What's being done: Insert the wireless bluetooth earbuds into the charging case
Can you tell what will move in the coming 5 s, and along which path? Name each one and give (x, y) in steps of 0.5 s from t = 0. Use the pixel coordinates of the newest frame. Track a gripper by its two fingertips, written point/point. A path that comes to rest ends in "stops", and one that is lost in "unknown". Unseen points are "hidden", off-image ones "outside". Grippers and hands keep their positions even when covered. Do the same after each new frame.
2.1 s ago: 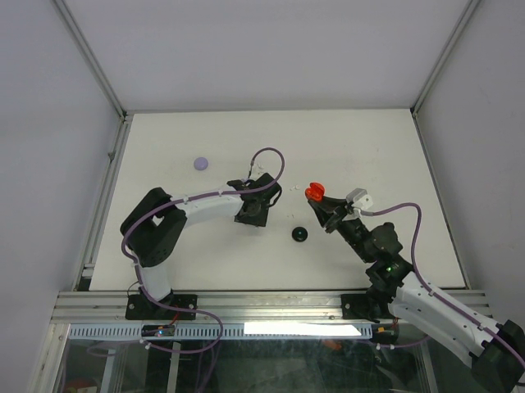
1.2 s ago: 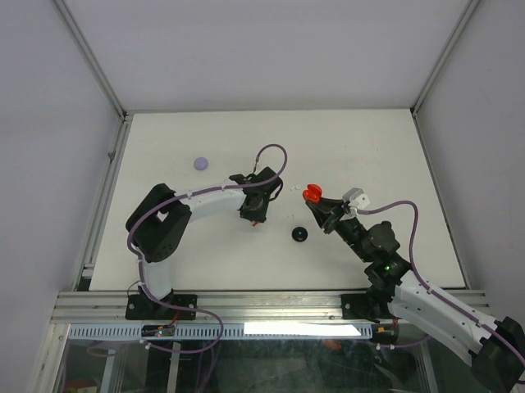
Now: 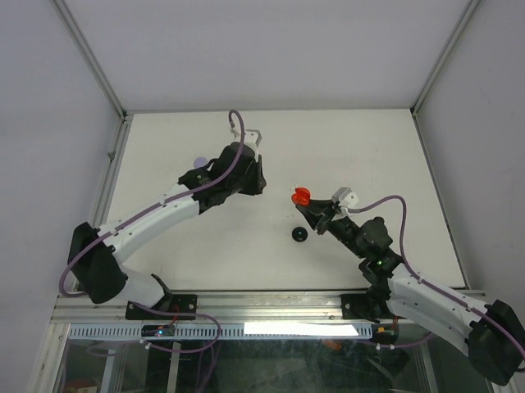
red charging case: (301, 196) (297, 192) (292, 188) (290, 187) (290, 186) (290, 186) (289, 187) (285, 188) (280, 196) (276, 203) (276, 205)
robot's left gripper: (262, 183)/(265, 183) (271, 176)/(273, 177) (279, 172)/(281, 173) (284, 173)/(286, 175) (288, 178)/(290, 179) (286, 180)/(288, 181) (277, 178)/(289, 186) (274, 178)/(291, 191) (283, 185)/(292, 196) (283, 187)/(286, 198) (277, 187)/(285, 195)
robot's right gripper: (298, 203)/(301, 200) (289, 195)/(293, 192) (288, 193)/(291, 190) (287, 193)/(289, 189) (286, 193)/(289, 189) (287, 193)/(289, 189) (287, 193)/(289, 189) (283, 196)/(285, 192) (276, 202)/(277, 198) (274, 208)/(275, 204) (274, 210)/(276, 206)

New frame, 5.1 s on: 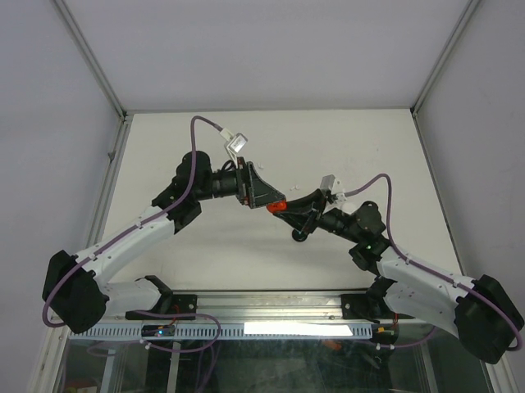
red charging case: (276, 205) (286, 206) (295, 207) (301, 213) (300, 227) (303, 234) stops
black charging case: (299, 234) (299, 234) (299, 234) (296, 235) (289, 237) (285, 239) stops
robot's left gripper: (275, 190)/(285, 196) (282, 194)/(285, 201) (270, 186)/(281, 194) (220, 174)/(249, 178) (204, 175)/(234, 177) (199, 174)/(229, 175) (198, 173)/(228, 175) (198, 174)/(228, 176) (198, 174)/(227, 175) (200, 174)/(229, 176) (211, 176)/(238, 180)
robot's right gripper: (275, 209)/(276, 205) (274, 208)/(276, 204) (281, 213)/(283, 210) (312, 218)/(315, 218) (311, 232)/(314, 232) (297, 238)/(303, 238) (306, 225)/(329, 226) (329, 206)/(356, 211) (339, 210)/(359, 215) (341, 206)/(357, 211) (331, 204)/(345, 207)

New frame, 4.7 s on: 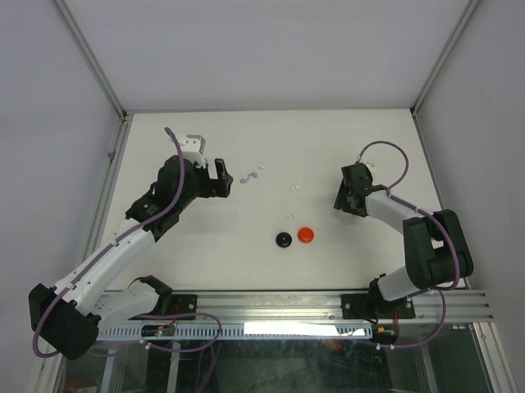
white charging case: hidden hidden hidden (278, 200) (276, 200) (276, 201) (272, 201) (270, 203) (270, 207) (271, 211) (271, 213)
robot's left gripper: (203, 175)/(231, 178) (219, 177)/(245, 181) (241, 181)/(261, 183) (253, 185)/(269, 186) (263, 195)/(276, 195) (271, 198)/(275, 198) (269, 199)/(272, 201) (269, 201)/(271, 205) (269, 205)/(270, 209) (269, 209)/(269, 213) (270, 212)/(271, 217)
robot's right gripper: (341, 206)/(354, 210) (314, 200)/(328, 201) (285, 201)/(298, 196) (271, 203)/(283, 194) (266, 202)/(278, 191) (266, 206)/(277, 194) (271, 209)/(287, 191) (272, 229)/(280, 205) (270, 226)/(276, 204) (267, 223)/(269, 212) (266, 221)/(267, 215)

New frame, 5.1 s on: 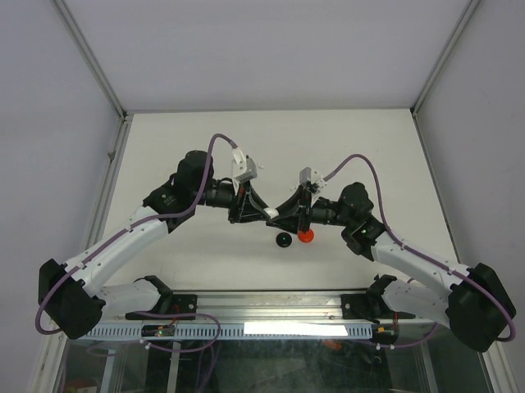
white charging case: (271, 213) (272, 214) (272, 214) (272, 214) (272, 214) (272, 214) (273, 214) (273, 214) (271, 215) (277, 211) (299, 195)
robot's left gripper: (270, 211)/(270, 216) (269, 202)/(270, 213) (270, 204)/(271, 217) (272, 211)/(272, 216) (272, 211)/(272, 216) (271, 209)/(271, 215) (269, 200)/(272, 214) (267, 195)/(271, 211) (262, 187)/(270, 203) (259, 180)/(270, 200) (265, 178)/(281, 188)
robot's right gripper: (266, 221)/(267, 215) (267, 221)/(267, 215) (267, 221)/(267, 215) (268, 222)/(268, 215) (268, 223)/(268, 214) (268, 220)/(268, 215) (268, 221)/(268, 216) (269, 221)/(269, 216) (269, 223)/(269, 218) (274, 215)/(276, 210) (297, 201)/(301, 199)

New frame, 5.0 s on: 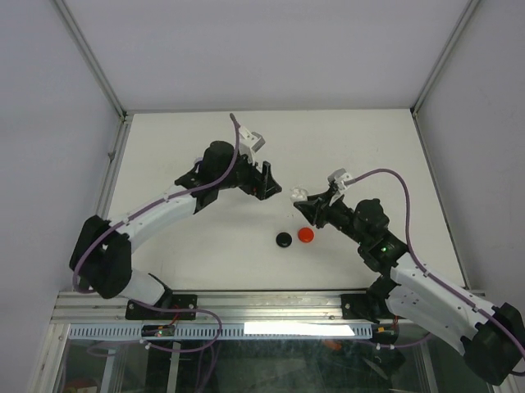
white charging case: (299, 195) (312, 195) (320, 194) (321, 195) (314, 200) (303, 205) (301, 205) (301, 205) (300, 205) (289, 205) (286, 196)
white earbud: (294, 188) hidden hidden hidden hidden hidden hidden hidden (260, 220) (255, 206) hidden
robot's left gripper: (264, 178)/(281, 188) (280, 183)/(294, 189) (290, 181)/(299, 188) (295, 185)/(298, 188) (276, 198)/(278, 199) (250, 218)/(256, 221) (248, 217)/(255, 221) (251, 220)/(256, 222) (252, 219)/(255, 221) (249, 198)/(252, 200) (253, 172)/(257, 173)
robot's right gripper: (296, 202)/(300, 199) (313, 200)/(317, 198) (316, 200)/(320, 198) (316, 201)/(321, 199) (309, 205)/(313, 203) (299, 212)/(302, 210) (298, 212)/(301, 209) (298, 212)/(301, 209) (297, 212)/(301, 210) (285, 215)/(288, 211) (284, 198)/(288, 194)

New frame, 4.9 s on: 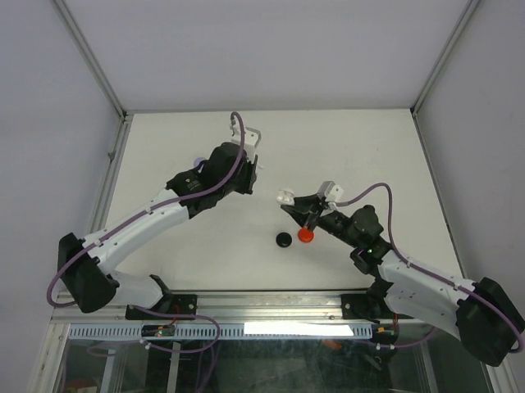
white charging case: (285, 197) (287, 190) (288, 185) (289, 184) (290, 184) (290, 184) (290, 185) (290, 186) (290, 187) (292, 185) (293, 183)
robot's left gripper: (251, 177)/(255, 178) (266, 167)/(270, 168) (278, 174)/(281, 176) (281, 177)/(284, 179) (283, 178)/(287, 180) (284, 178)/(288, 180) (285, 180)/(288, 182) (285, 183)/(289, 185) (285, 184)/(288, 186) (285, 190)/(290, 193) (281, 193)/(290, 199)
robot's right gripper: (283, 203)/(286, 198) (283, 193)/(287, 189) (284, 190)/(288, 186) (284, 190)/(288, 186) (285, 190)/(289, 186) (286, 190)/(289, 185) (286, 190)/(290, 186) (285, 191)/(289, 187) (285, 191)/(289, 187) (287, 192)/(291, 188) (289, 189)/(293, 185)

